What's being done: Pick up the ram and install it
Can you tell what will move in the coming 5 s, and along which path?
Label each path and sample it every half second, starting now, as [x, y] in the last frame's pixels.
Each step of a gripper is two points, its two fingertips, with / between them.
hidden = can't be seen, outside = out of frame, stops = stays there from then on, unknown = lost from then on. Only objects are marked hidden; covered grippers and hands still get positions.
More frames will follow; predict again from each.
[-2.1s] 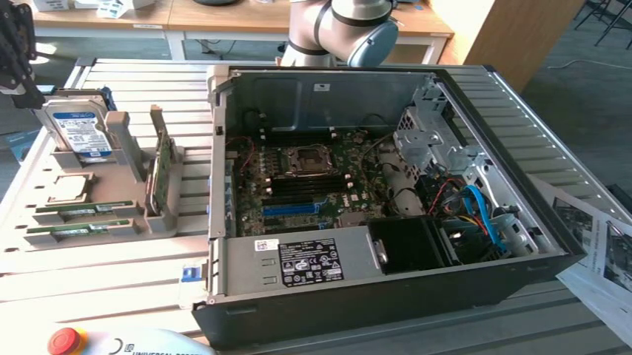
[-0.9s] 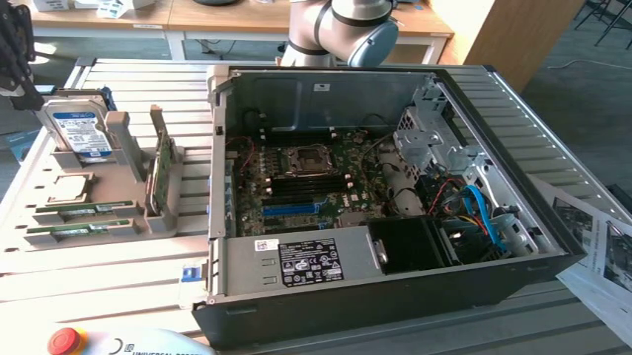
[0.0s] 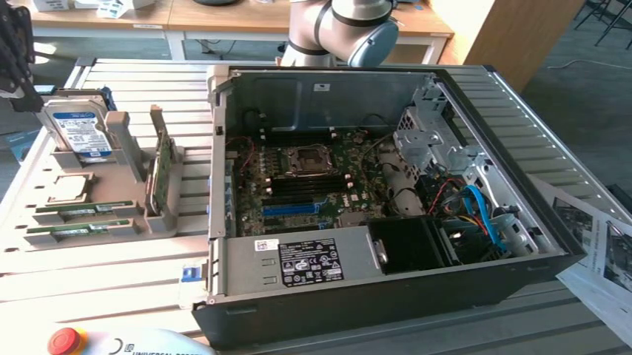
gripper: [35, 111]/[35, 112] [37, 114]/[36, 114] [39, 118]/[39, 119] [43, 123]/[42, 123] [45, 128]/[45, 128] [48, 132]/[48, 133] [51, 137]/[51, 137] [54, 142]/[54, 142] [56, 146]/[56, 146] [59, 150]/[59, 150] [62, 154]/[61, 154]

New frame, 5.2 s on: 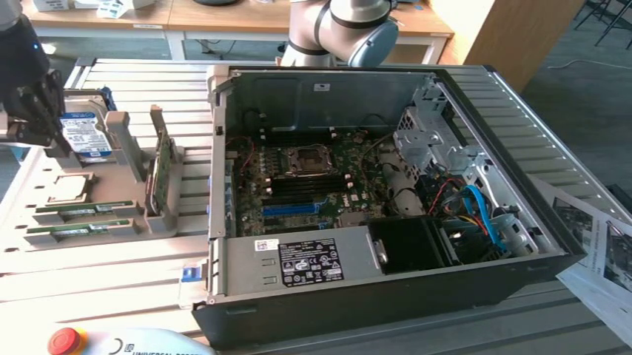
gripper: [63, 156]/[62, 156] [65, 160]/[65, 160] [67, 163]/[67, 163] [69, 166]/[69, 167] [70, 168]/[69, 168] [70, 168]/[70, 168] [70, 167]/[70, 168] [70, 166]/[69, 170] [71, 164]/[68, 172] [70, 167]/[67, 175] [69, 171]/[65, 180]

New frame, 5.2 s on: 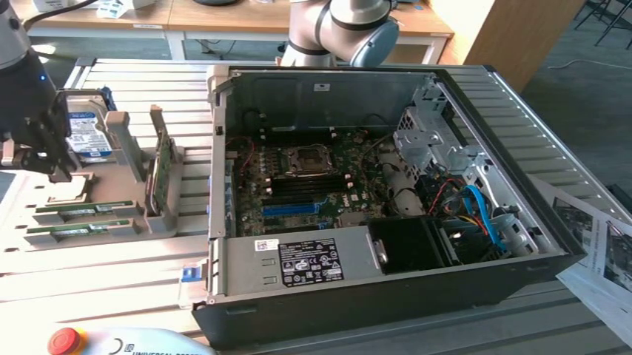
gripper: [68, 173]/[64, 182] [66, 178]/[63, 187] [65, 182]/[61, 191] [65, 183]/[61, 192] [66, 185]/[62, 193] [68, 187]/[64, 196] [70, 190]/[67, 199] [72, 193]/[69, 202] [74, 195]/[70, 204] [76, 198]/[72, 207] [77, 200]/[74, 208]

